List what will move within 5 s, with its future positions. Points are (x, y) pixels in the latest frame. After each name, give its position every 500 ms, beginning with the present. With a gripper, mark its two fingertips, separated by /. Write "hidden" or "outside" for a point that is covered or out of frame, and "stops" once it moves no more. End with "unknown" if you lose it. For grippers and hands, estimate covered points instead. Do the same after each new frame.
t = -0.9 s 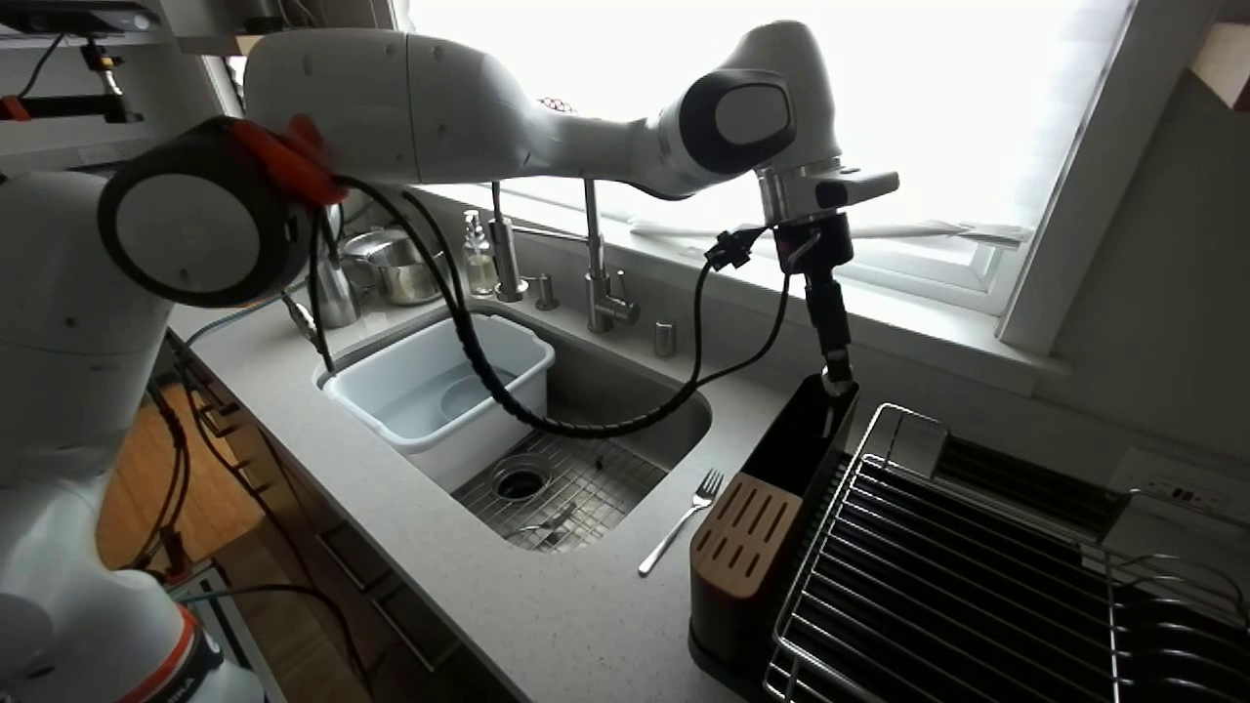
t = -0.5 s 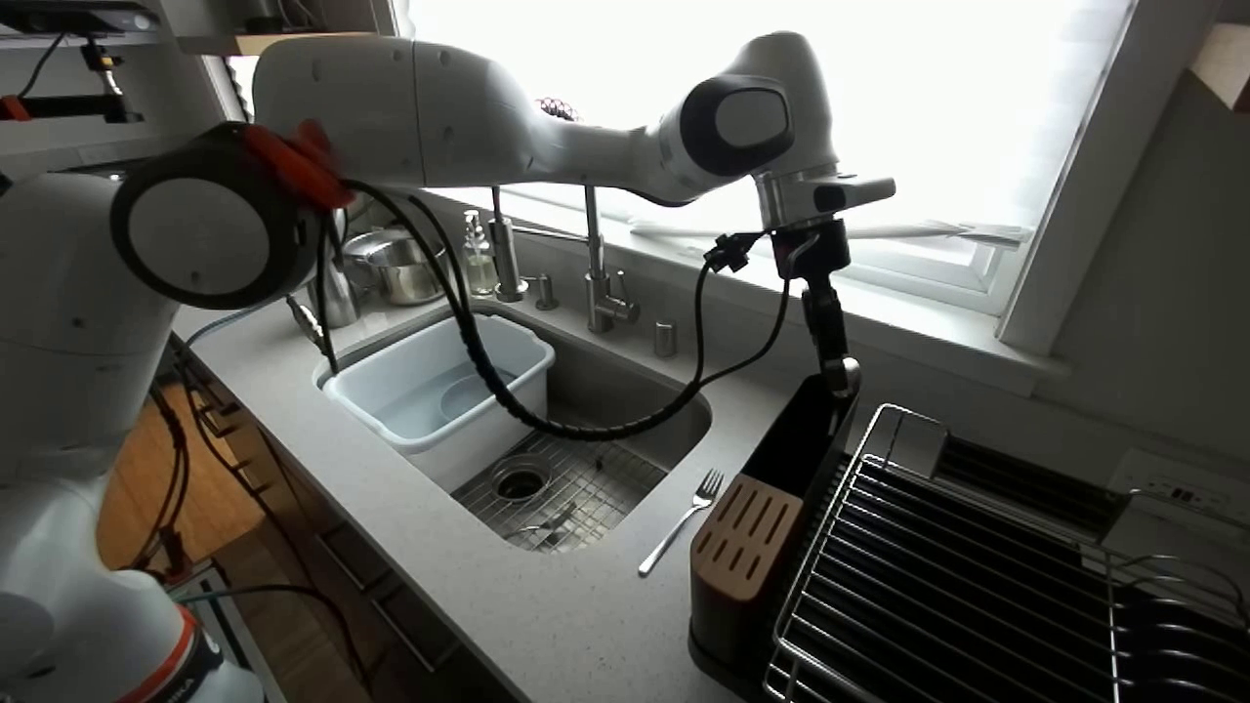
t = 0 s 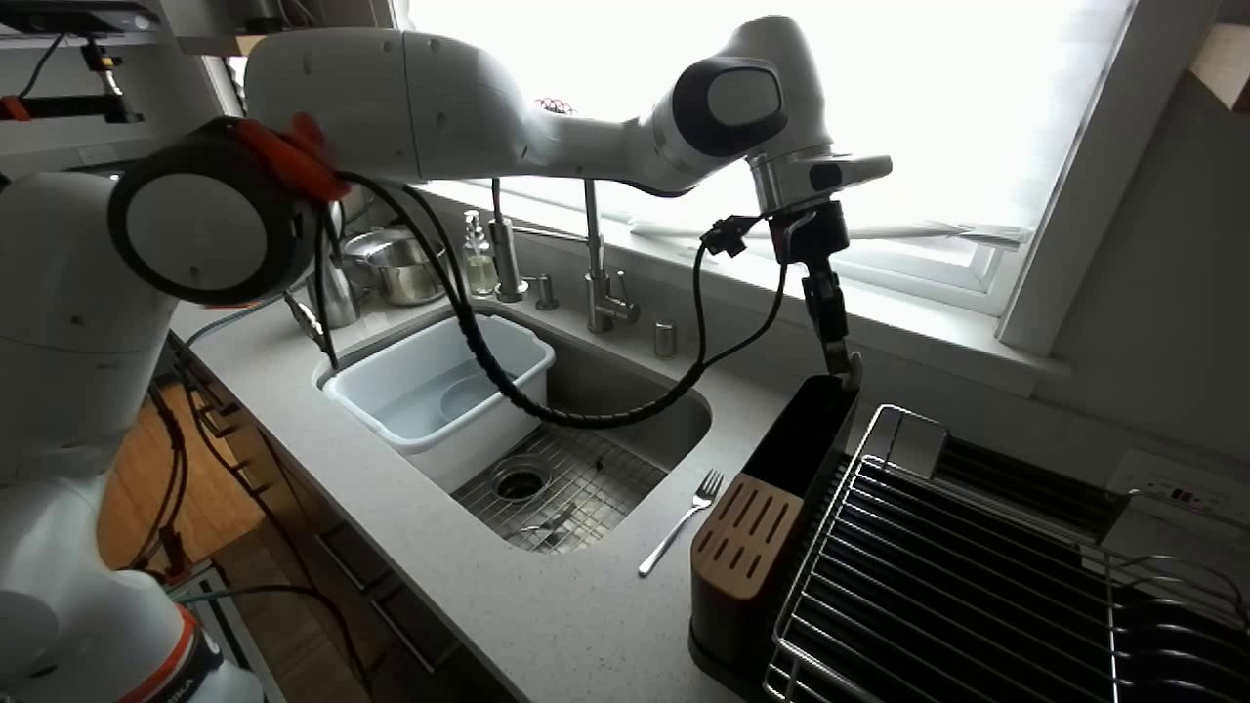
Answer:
metal spoon: (834, 414) (841, 407) (830, 414) (822, 420) (822, 420) (823, 417) (829, 400) (834, 378) (815, 285) (709, 260) (644, 326)
gripper: (843, 374)/(842, 372) (858, 370)/(858, 370) (873, 371)/(865, 366) (879, 365)/(859, 352) (852, 385)/(842, 366) (841, 384)/(838, 376) (845, 359)/(845, 359) (850, 329)/(850, 328) (832, 222)/(831, 222) (714, 214)/(714, 214) (633, 302)/(633, 302)

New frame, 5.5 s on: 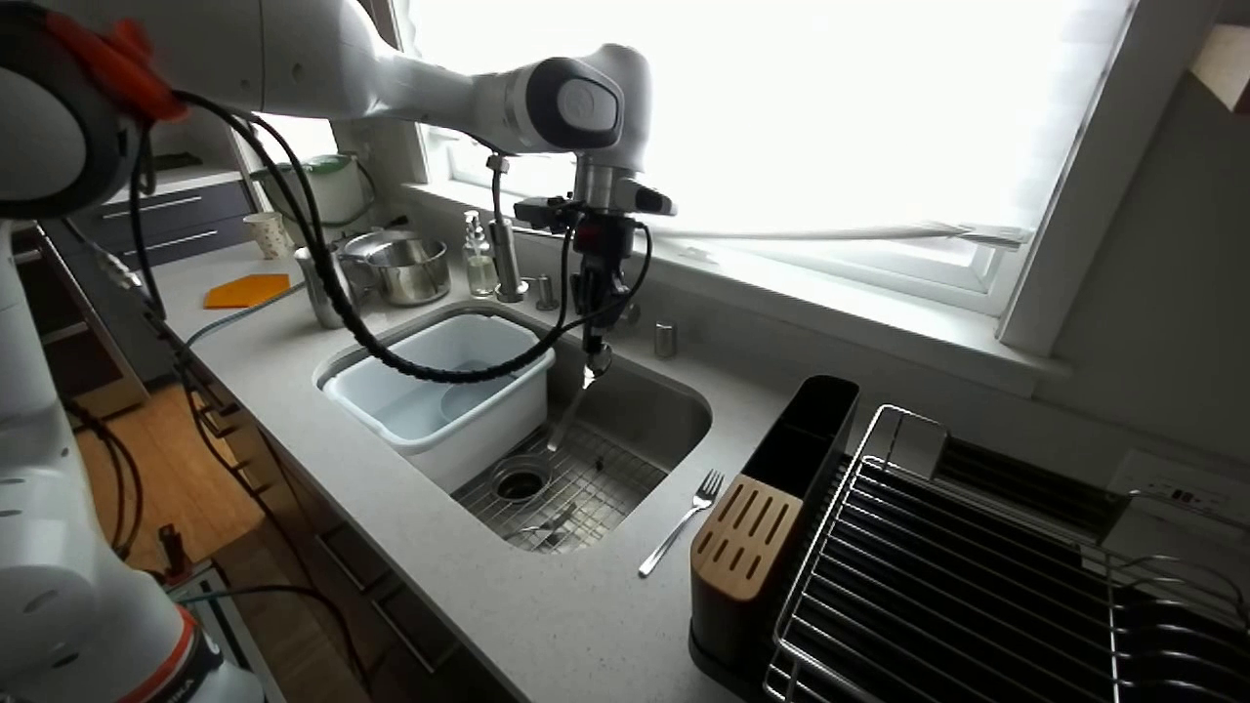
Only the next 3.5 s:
metal spoon: (576, 396) (572, 399) (570, 435) (600, 460) (597, 476) (581, 515) stops
gripper: (594, 353)/(593, 352) (586, 353)/(585, 352) (581, 395)/(580, 394) (603, 420)/(602, 419) (604, 433)/(603, 431) (617, 428)/(592, 411) (636, 389)/(593, 364) (648, 336)/(598, 317)

